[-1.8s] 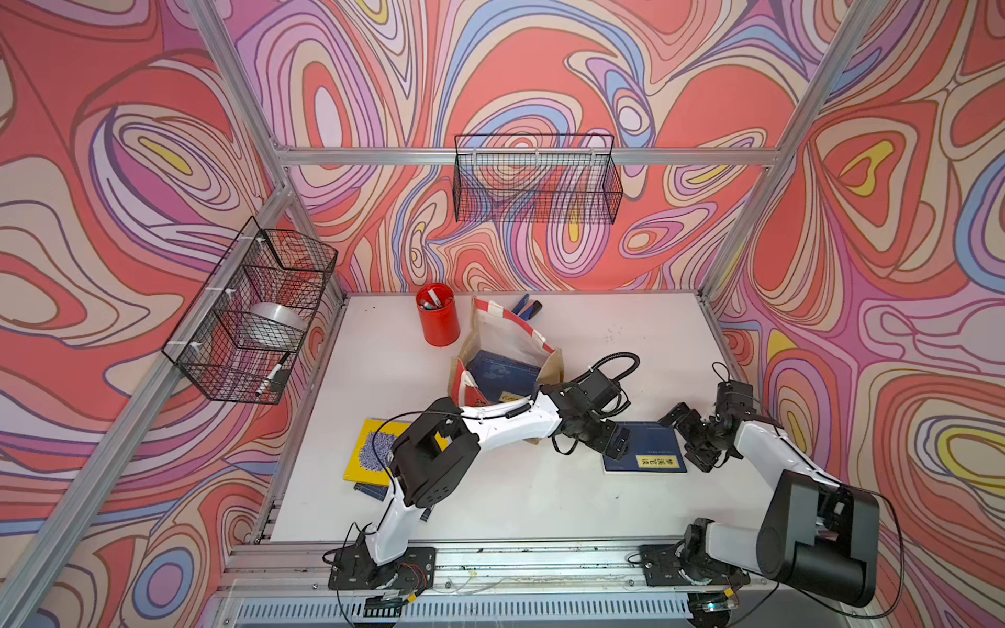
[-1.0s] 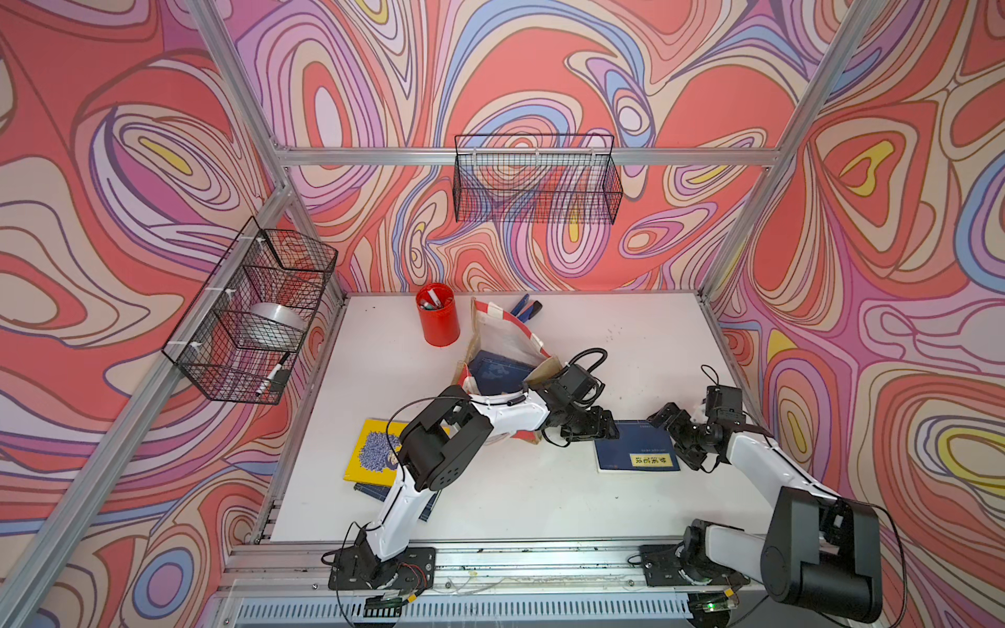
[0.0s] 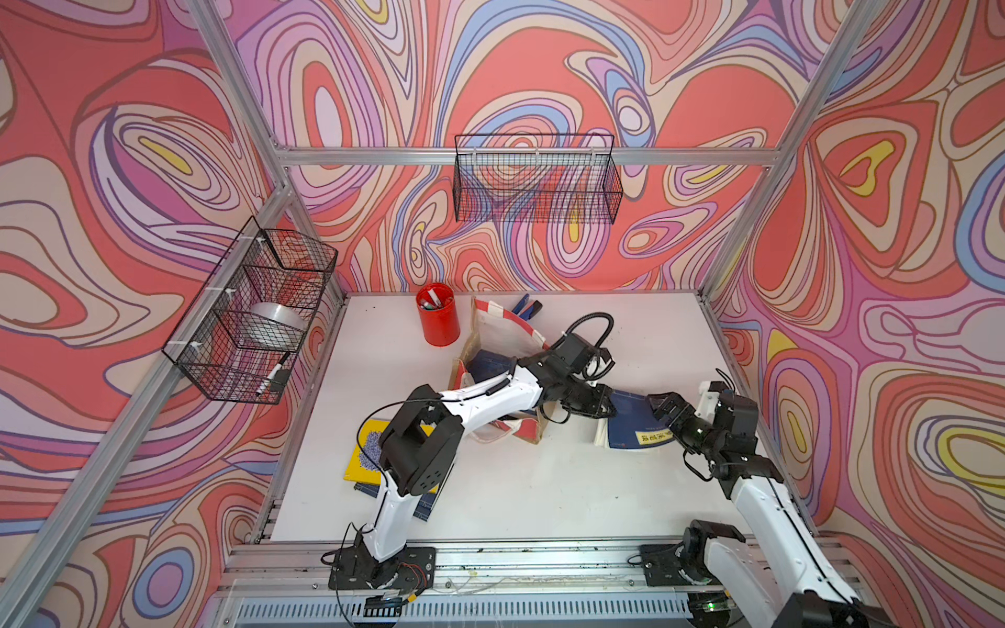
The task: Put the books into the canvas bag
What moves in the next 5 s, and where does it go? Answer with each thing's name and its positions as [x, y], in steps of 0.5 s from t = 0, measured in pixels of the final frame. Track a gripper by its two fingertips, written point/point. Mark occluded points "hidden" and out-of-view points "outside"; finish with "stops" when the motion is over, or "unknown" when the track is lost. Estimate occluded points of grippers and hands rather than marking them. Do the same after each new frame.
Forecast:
blue book with yellow label: [636, 421] [615, 397] [572, 374] [576, 385] [578, 390] [578, 388] [576, 382] [569, 375] [523, 351] [490, 345] [490, 356]
robot's left gripper: [614, 415]/[615, 415] [597, 376]/[598, 376] [541, 366]/[541, 367] [545, 375]/[545, 375] [541, 378]/[541, 379] [533, 367]/[535, 371] [522, 347]/[530, 374] [538, 362]/[543, 377] [498, 350]/[500, 352] [454, 345]/[457, 347] [478, 357]/[480, 358]
robot's right gripper: [647, 398]/[669, 421] [651, 370]/[670, 372] [629, 384]/[622, 366] [622, 387]/[625, 361] [613, 386]/[614, 367] [605, 389]/[604, 387] [607, 383]/[606, 381] [603, 381]/[601, 378] [580, 357]/[580, 344] [553, 367]/[572, 363] [526, 381]/[554, 369]

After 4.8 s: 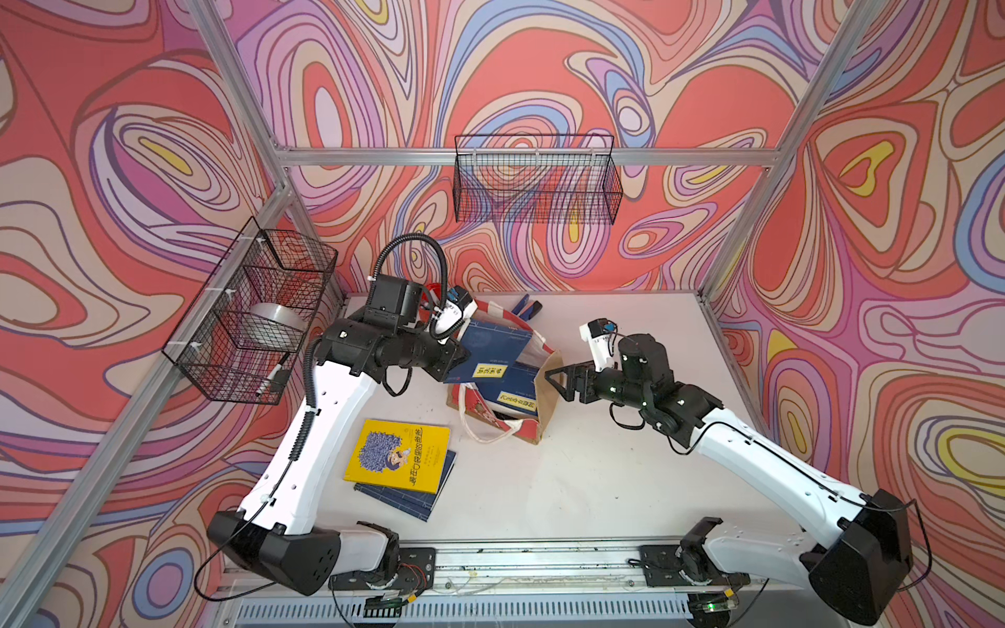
blue book with yellow label: [487, 352] [495, 361] [502, 369] [510, 378] [507, 378] [507, 378] [507, 378] [508, 377] [510, 374] [511, 371] [520, 364]
yellow illustrated book: [397, 455] [397, 455] [397, 455] [397, 455] [397, 455] [397, 455] [397, 455] [405, 455] [425, 454] [445, 452] [462, 457]
blue book with yellow label: [405, 473] [405, 473] [405, 473] [405, 473] [405, 473] [405, 473] [405, 473] [409, 473] [420, 473] [431, 473] [440, 474]
dark blue book: [404, 482] [404, 482] [404, 482] [404, 482] [404, 482] [404, 482] [404, 482] [407, 482] [415, 481] [423, 481] [433, 481]
robot's left gripper: [466, 354]/[468, 355] [496, 361]/[498, 362] [508, 374]/[511, 375] [478, 342]/[507, 354] [374, 363]/[420, 360] [368, 431]/[408, 410] [352, 457]/[381, 425] [351, 458]/[375, 423] [367, 452]/[390, 419] [391, 443]/[416, 414] [426, 436]/[453, 409]
robot's right gripper: [545, 374]/[570, 369] [523, 385]/[553, 371] [531, 384]/[563, 370] [528, 399]/[561, 382] [474, 469]/[498, 435] [436, 525]/[455, 490] [435, 523]/[455, 492] [437, 513]/[458, 484] [453, 498]/[475, 474] [478, 460]/[505, 443] [515, 440]/[543, 428]

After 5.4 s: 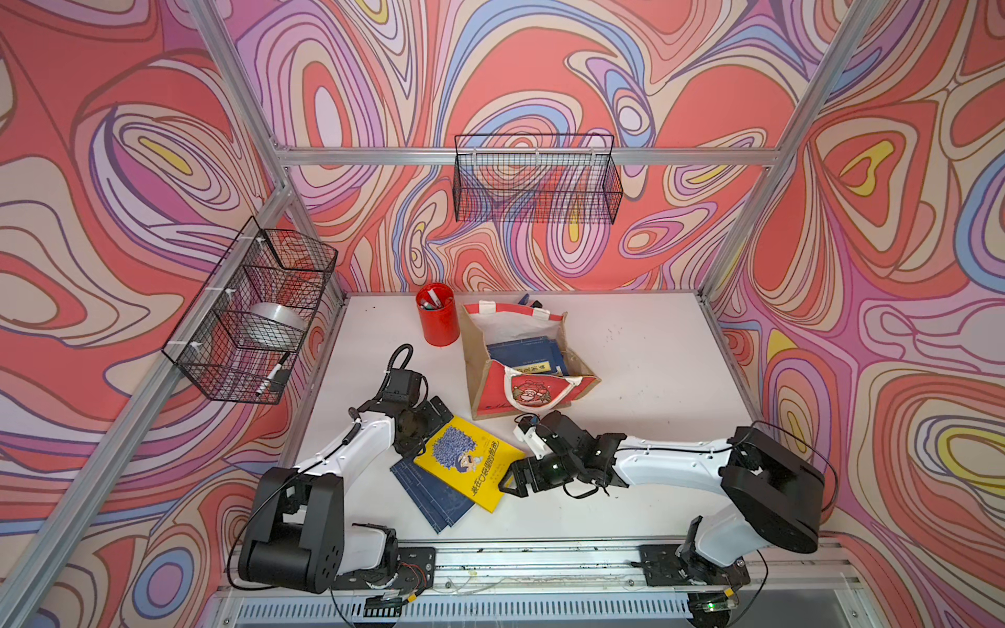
yellow illustrated book: [470, 462] [469, 461] [467, 459] [456, 453] [487, 405] [553, 343] [556, 328] [527, 335] [510, 344] [509, 356] [510, 362]
robot's left gripper: [420, 444]/[448, 418] [423, 447]/[451, 421] [424, 447]/[452, 422] [417, 449]/[448, 424] [402, 363]/[435, 342] [451, 341]/[484, 329] [480, 354]/[486, 353] [471, 360]/[471, 360] [467, 361]/[467, 361] [460, 362]/[460, 362] [456, 363]/[457, 363]
robot's right gripper: [500, 487]/[527, 480] [489, 478]/[513, 479] [496, 470]/[506, 470] [493, 468]/[497, 468] [510, 426]/[514, 423] [604, 350]/[610, 348] [582, 332]/[587, 330] [544, 339]/[548, 337] [535, 346]/[539, 345] [529, 351]/[549, 347] [528, 379]/[558, 358]

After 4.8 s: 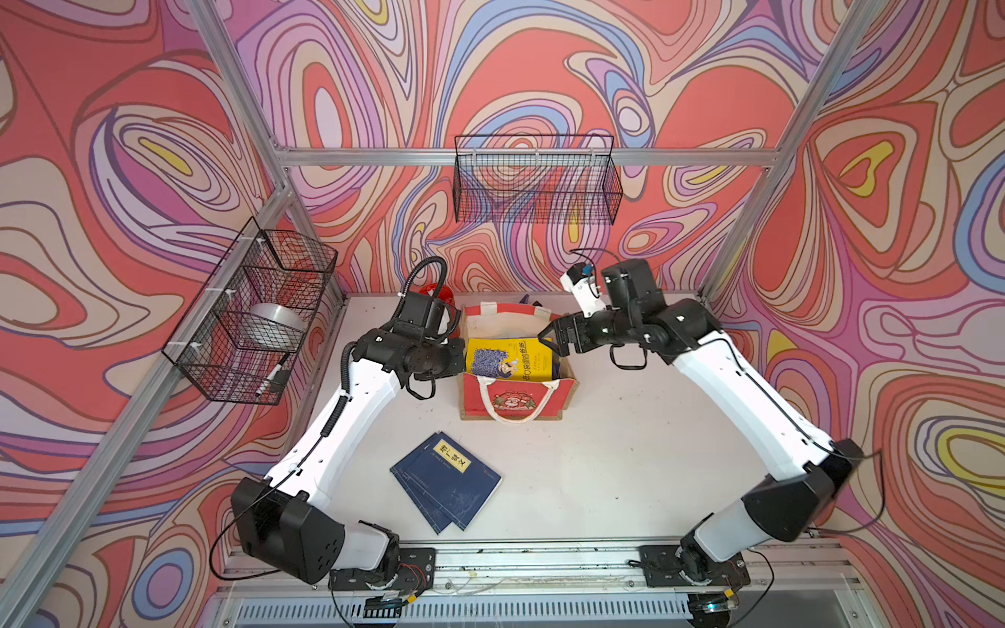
blue book with yellow label: [449, 479] [449, 479] [449, 479] [444, 477] [444, 476] [451, 468] [458, 461] [466, 452] [484, 420] [498, 441] [510, 470]
dark blue book: [438, 482] [438, 482] [438, 482] [437, 482] [437, 480] [447, 472] [458, 464] [469, 455] [489, 425] [501, 445] [512, 472]
robot's left gripper: [459, 362]/[460, 362] [402, 377]/[433, 365] [417, 442]/[446, 424] [422, 439]/[449, 419] [427, 452]/[452, 430] [429, 458]/[453, 436] [423, 455]/[449, 432] [406, 377]/[438, 358] [419, 369]/[450, 352] [424, 365]/[455, 350] [429, 365]/[458, 350]
robot's right gripper: [539, 338]/[571, 327] [502, 493]/[528, 462] [468, 521]/[498, 502] [457, 502]/[484, 494] [463, 494]/[483, 490] [471, 481]/[481, 480] [466, 474]/[469, 473] [500, 452]/[504, 450] [523, 425]/[526, 422] [547, 418]/[550, 415] [549, 481]/[551, 478]

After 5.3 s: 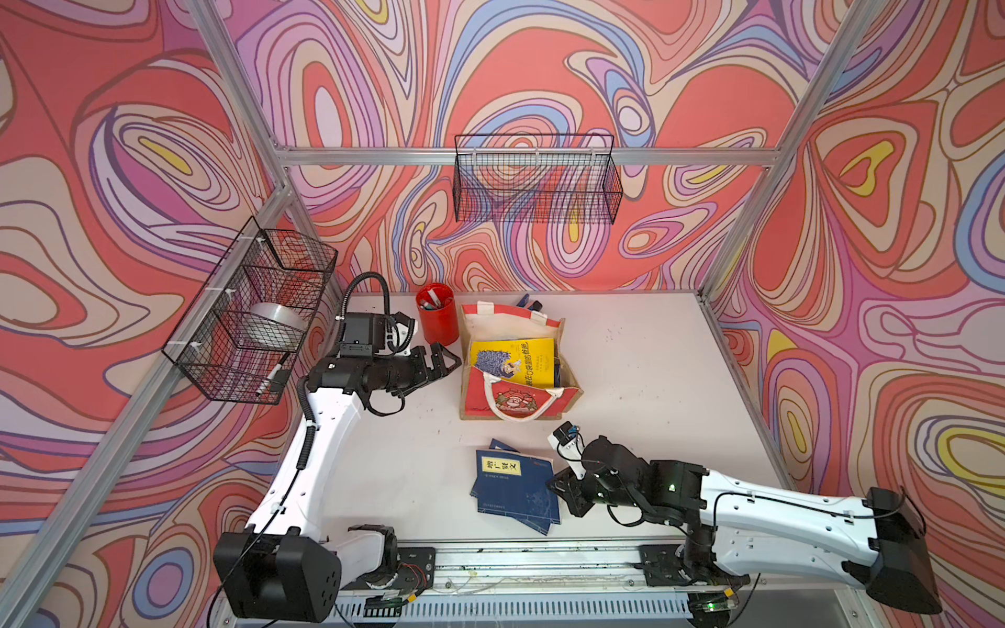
yellow illustrated book: [512, 363] [512, 363] [512, 363] [513, 364] [513, 364] [513, 366] [513, 366] [513, 366] [513, 366] [513, 366] [530, 375]
blue book with yellow label: [517, 485] [500, 440] [516, 364] [516, 319] [496, 330] [508, 345] [511, 358] [509, 361] [509, 362] [509, 363] [525, 373]
dark blue book: [518, 487] [506, 442] [518, 367] [517, 321] [501, 334] [511, 346] [514, 358] [513, 360] [513, 360] [513, 361] [529, 371]
robot's left gripper: [430, 377]/[459, 362] [436, 358]/[465, 346] [460, 349]/[469, 346] [462, 349]/[462, 349] [455, 354]/[455, 354] [454, 353]/[454, 353] [454, 352]/[454, 352] [454, 352]/[454, 352] [455, 352]/[455, 352] [456, 352]/[456, 352] [490, 348]/[490, 348]
robot's right gripper: [548, 485]/[550, 482] [539, 438]/[541, 434] [568, 355]/[572, 350] [549, 311]/[552, 310] [528, 327]/[531, 326] [546, 347]/[549, 346] [533, 357]/[536, 356] [538, 350]/[557, 346] [559, 342]/[587, 336] [568, 362]/[569, 362] [591, 349]/[592, 349]

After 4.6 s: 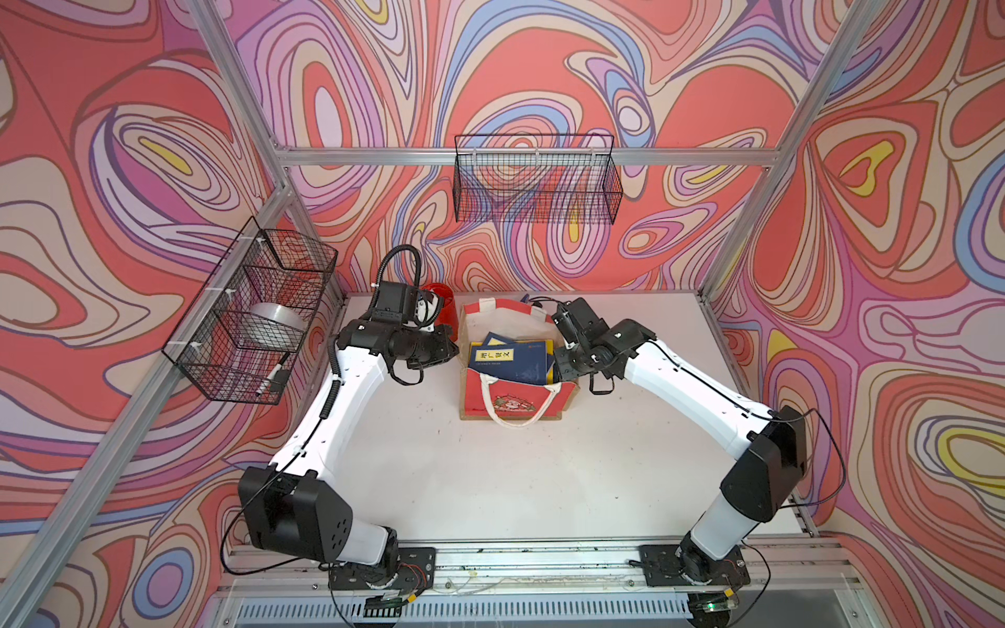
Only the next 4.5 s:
yellow illustrated book: [513, 366] [534, 378] [555, 390] [567, 397] stops
blue book with yellow label: [509, 363] [529, 376] [550, 389] [562, 397] stops
dark blue book: [513, 361] [533, 374] [553, 386] [565, 394] stops
red and tan canvas bag: [517, 364] [535, 376] [554, 387] [565, 394] stops
robot's left gripper: [457, 351]/[457, 351] [504, 339]/[504, 339] [495, 334]/[496, 334] [411, 333]/[451, 325] [420, 344]/[456, 332] [375, 363]/[413, 356] [371, 385]/[408, 379] [381, 387]/[419, 384] stops
robot's right gripper: [571, 360]/[572, 360] [599, 347]/[601, 347] [602, 391]/[605, 391] [642, 328]/[680, 333] [638, 325]/[672, 334] [640, 366]/[677, 372] stops

